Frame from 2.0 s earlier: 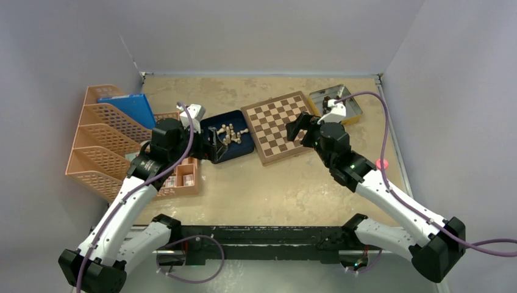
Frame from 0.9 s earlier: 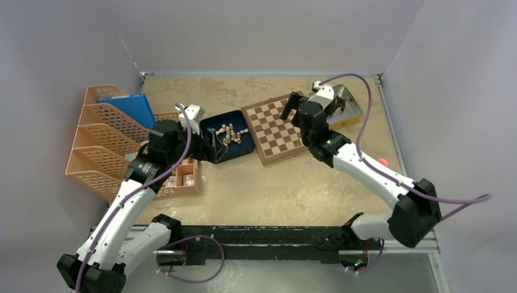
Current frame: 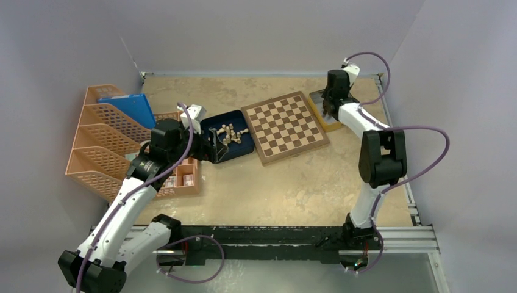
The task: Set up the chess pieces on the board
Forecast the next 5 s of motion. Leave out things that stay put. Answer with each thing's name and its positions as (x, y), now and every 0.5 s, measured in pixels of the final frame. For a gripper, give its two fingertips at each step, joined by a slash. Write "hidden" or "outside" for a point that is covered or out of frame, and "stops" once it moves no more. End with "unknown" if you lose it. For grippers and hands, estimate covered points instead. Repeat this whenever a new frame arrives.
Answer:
robot's right gripper: (330, 92)/(337, 95) (332, 99)/(340, 102) (334, 103)/(341, 106) (335, 104)/(338, 105) (337, 104)/(339, 105) (339, 91)/(341, 92) (317, 104)/(319, 104) (314, 127)/(316, 127) (304, 132)/(306, 133) (302, 134)/(304, 134) (297, 136)/(300, 136)

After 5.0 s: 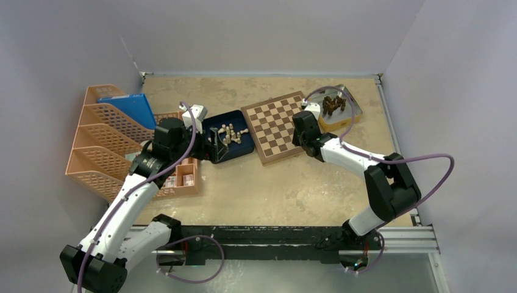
robot's right gripper: (297, 136)/(300, 136) (296, 137)/(300, 137) (295, 137)/(301, 138) (296, 138)/(301, 138) (294, 136)/(303, 137) (295, 104)/(304, 106) (330, 102)/(336, 104) (332, 105)/(337, 106) stops

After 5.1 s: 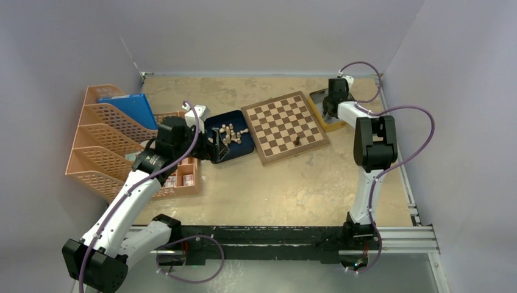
robot's right gripper: (332, 108)/(334, 109) (334, 109)/(336, 110) (333, 96)/(335, 97) (324, 101)/(326, 102) (318, 124)/(320, 124) (313, 129)/(315, 129) (306, 131)/(308, 132) (305, 134)/(308, 135) (304, 134)/(309, 135) (306, 120)/(311, 121) (325, 99)/(330, 101)

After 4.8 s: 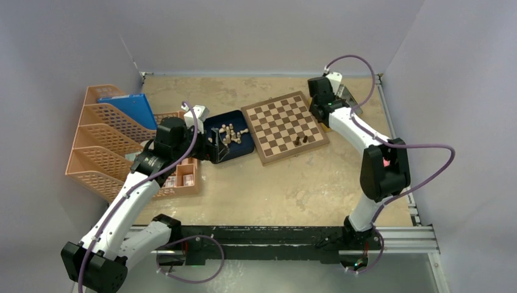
robot's right gripper: (318, 107)/(324, 108) (331, 104)/(336, 106) (333, 108)/(339, 110) (335, 107)/(339, 108) (334, 107)/(338, 108) (333, 108)/(337, 109) (333, 110)/(337, 111) (335, 110)/(336, 110) (331, 97)/(333, 98) (312, 102)/(314, 102) (290, 121)/(292, 121)

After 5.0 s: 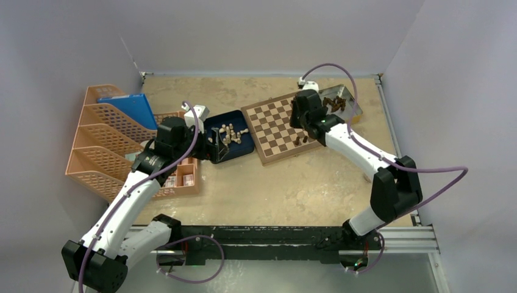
robot's right gripper: (292, 118)/(294, 118) (282, 138)/(284, 138) (282, 144)/(284, 144) (282, 143)/(284, 143) (281, 142)/(284, 142) (280, 143)/(286, 142) (278, 134)/(285, 133) (305, 97)/(312, 99) (327, 95)/(334, 97) (327, 99)/(334, 100) (325, 105)/(332, 106)

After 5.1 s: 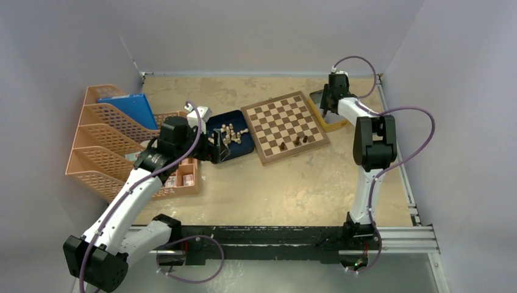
dark brown chess piece: (326, 111) (326, 112) (326, 112) (325, 105) hidden hidden (312, 137) stops
robot's right gripper: (325, 105)/(332, 106) (326, 107)/(329, 107) (328, 107)/(331, 107) (326, 96)/(329, 97) (320, 113)/(323, 113) (315, 129)/(318, 130) (312, 131)/(315, 132) (312, 131)/(316, 132) (311, 132)/(316, 132) (311, 132)/(318, 133) (311, 119)/(318, 120)

